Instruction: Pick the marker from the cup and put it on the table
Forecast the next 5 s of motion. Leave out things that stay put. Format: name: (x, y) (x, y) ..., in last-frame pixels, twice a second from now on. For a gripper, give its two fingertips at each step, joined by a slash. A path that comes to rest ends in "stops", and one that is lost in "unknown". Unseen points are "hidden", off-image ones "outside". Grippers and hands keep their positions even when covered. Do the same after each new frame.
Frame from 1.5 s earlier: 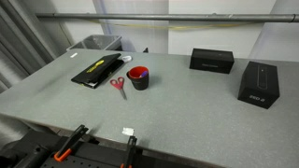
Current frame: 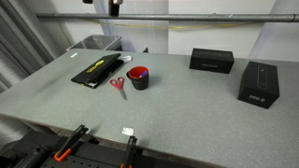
marker with blue cap: (141, 78) (141, 78) (141, 78) (141, 78) (141, 78) (141, 78) (141, 78) (141, 78) (141, 78) (140, 77) (146, 66)
black robot gripper: (87, 2)/(114, 15) (94, 7)/(119, 20) (115, 34)/(135, 46) (129, 57)/(146, 67) (130, 59)/(146, 69) (135, 65)/(150, 75) (137, 67)/(151, 77) (141, 68)/(150, 77) (143, 70)/(147, 75) (139, 69)/(141, 71) (145, 54)/(147, 56)

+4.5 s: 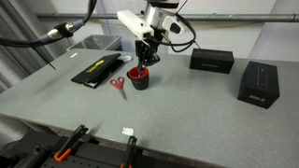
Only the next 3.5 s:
marker with blue cap: (139, 78) (145, 67) (161, 47) (159, 60) (158, 74) (158, 83) stops
black robot gripper: (139, 70)/(141, 71) (144, 56)/(146, 58) (159, 34)/(162, 36) (161, 48)/(164, 50) (164, 61)/(165, 63) (165, 69)/(168, 72) (167, 64)/(171, 70) (168, 60)/(175, 67)

